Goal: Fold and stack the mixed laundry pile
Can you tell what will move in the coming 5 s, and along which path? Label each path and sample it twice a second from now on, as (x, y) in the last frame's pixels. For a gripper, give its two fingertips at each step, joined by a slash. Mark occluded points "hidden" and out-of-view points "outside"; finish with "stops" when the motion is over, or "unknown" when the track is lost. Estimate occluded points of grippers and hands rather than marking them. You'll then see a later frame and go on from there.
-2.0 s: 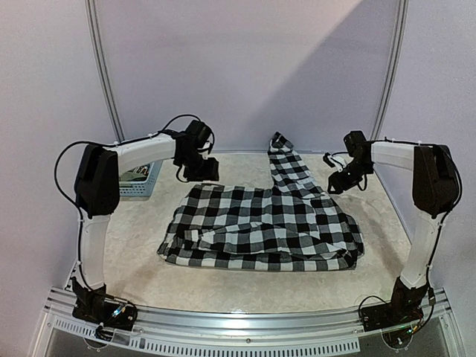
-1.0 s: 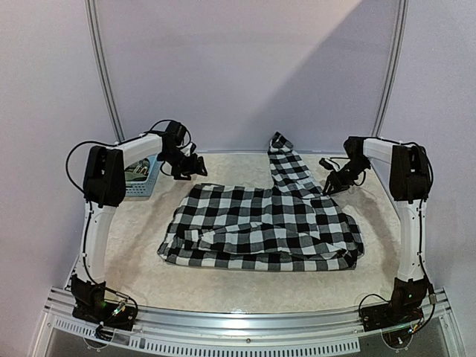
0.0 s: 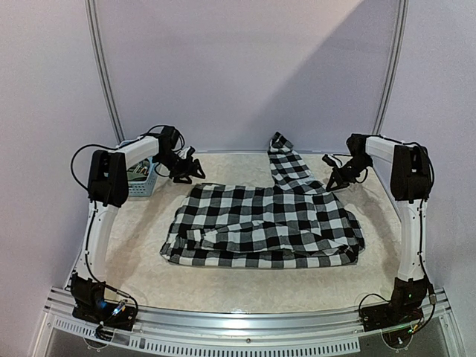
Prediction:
robot's left gripper: (191, 182)/(204, 178) (196, 185)/(203, 182) (202, 183)/(203, 183) (200, 168)/(200, 168) (199, 172)/(199, 172) (196, 173)/(197, 173) (194, 180)/(194, 180) (194, 185)/(194, 185) (193, 188)/(193, 188) (192, 192)/(192, 192) (192, 194)/(192, 194)
robot's right gripper: (328, 190)/(328, 190) (328, 190)/(328, 190) (328, 190)/(328, 190) (328, 187)/(328, 187) (330, 177)/(331, 177) (331, 186)/(331, 186) (333, 191)/(333, 191) (335, 194)/(335, 194) (335, 198)/(335, 198) (335, 202)/(335, 202) (335, 203)/(336, 202)

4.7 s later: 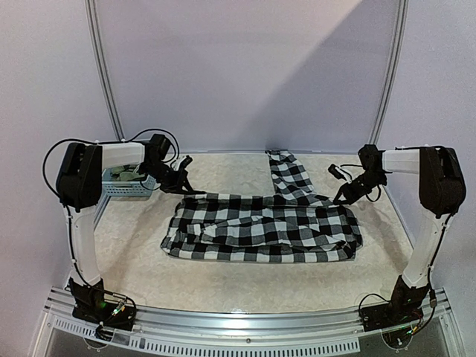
black and white checked shirt: (265, 222) (265, 222) (265, 224) (263, 224) (262, 225) (262, 225) (262, 225) (262, 225) (263, 223) (260, 227) (258, 230)
robot's left gripper: (192, 193)/(192, 193) (191, 194)/(192, 194) (188, 200)/(188, 200) (176, 191)/(185, 193) (198, 181)/(209, 182) (203, 189)/(214, 190) (201, 188)/(212, 189) (209, 193)/(219, 193) (206, 214)/(214, 215) (198, 213)/(205, 214) (232, 189)/(246, 187)
robot's right gripper: (335, 202)/(335, 202) (335, 204)/(336, 204) (335, 211)/(335, 211) (336, 204)/(340, 201) (319, 166)/(327, 166) (304, 167)/(314, 171) (295, 167)/(298, 171) (292, 165)/(292, 166) (288, 150)/(288, 150) (292, 183)/(292, 183) (295, 210)/(295, 210)

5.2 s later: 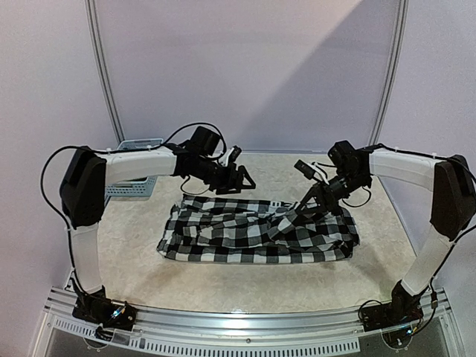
robot's left gripper: (241, 191)/(255, 187) (261, 193)/(276, 186) (267, 205)/(281, 208) (276, 216)/(284, 218) (284, 212)/(288, 213) (282, 216)/(285, 216) (283, 211)/(283, 211) (265, 176)/(265, 176) (229, 146)/(229, 146) (224, 162)/(224, 162) (204, 186)/(204, 186)
robot's right gripper: (297, 212)/(297, 212) (304, 231)/(302, 229) (320, 222)/(321, 217) (318, 221)/(322, 217) (318, 223)/(322, 219) (318, 224)/(322, 220) (321, 222)/(325, 217) (317, 194)/(325, 190) (314, 199)/(322, 196) (315, 208)/(323, 205) (316, 210)/(323, 207)

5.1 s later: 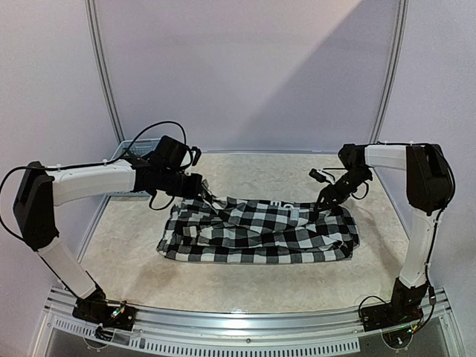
robot's left gripper: (201, 189)/(202, 189) (186, 190)/(203, 191) (193, 198)/(204, 197) (200, 200)/(203, 199) (196, 191)/(196, 191) (193, 190)/(193, 190) (181, 182)/(192, 182) (202, 185)/(213, 187) (193, 209)/(204, 211) (246, 181)/(260, 193) (258, 209)/(274, 229)
robot's right gripper: (315, 211)/(322, 207) (314, 207)/(321, 202) (314, 207)/(321, 203) (314, 209)/(321, 205) (315, 210)/(322, 206) (316, 211)/(323, 206) (314, 204)/(321, 200) (301, 205)/(308, 201) (309, 221)/(316, 217) (314, 201)/(322, 197) (313, 205)/(321, 200)

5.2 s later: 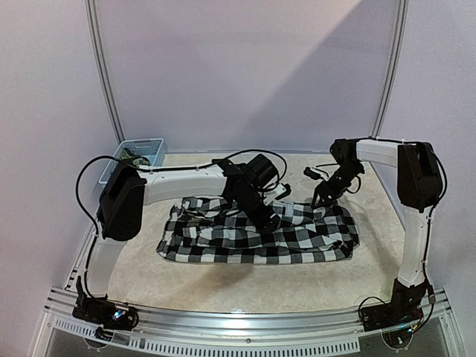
robot's left gripper: (259, 211)/(275, 230) (255, 216)/(271, 236) (253, 214)/(268, 234) (245, 208)/(264, 225) (259, 208)/(277, 225) (261, 221)/(272, 242) (261, 224)/(266, 235) (259, 218)/(269, 237) (257, 197)/(276, 206) (247, 216)/(265, 223) (232, 199)/(252, 205)
robot's right gripper: (312, 208)/(320, 204) (314, 215)/(320, 212) (317, 209)/(318, 209) (322, 198)/(322, 198) (323, 207)/(323, 207) (329, 210)/(329, 211) (332, 216)/(332, 216) (330, 200)/(332, 200) (310, 212)/(311, 212) (314, 218)/(316, 218) (314, 215)/(316, 216)

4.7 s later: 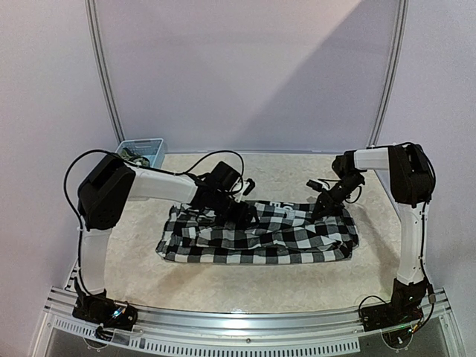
robot's left gripper: (239, 216)/(257, 222) (212, 178)/(233, 179) (193, 204)/(213, 203) (180, 189)/(204, 190) (183, 187)/(202, 189) (184, 208)/(197, 206) (187, 211)/(194, 210) (174, 205)/(187, 204) (151, 209)/(174, 208) (153, 233)/(177, 227) (153, 236)/(175, 230)
robot's right gripper: (314, 217)/(316, 218) (313, 203)/(316, 203) (275, 217)/(278, 215) (272, 227)/(275, 226) (276, 218)/(278, 217) (277, 220)/(279, 218) (277, 220)/(279, 218) (286, 224)/(289, 221) (323, 244)/(327, 235) (327, 248)/(331, 239) (333, 248)/(337, 239)

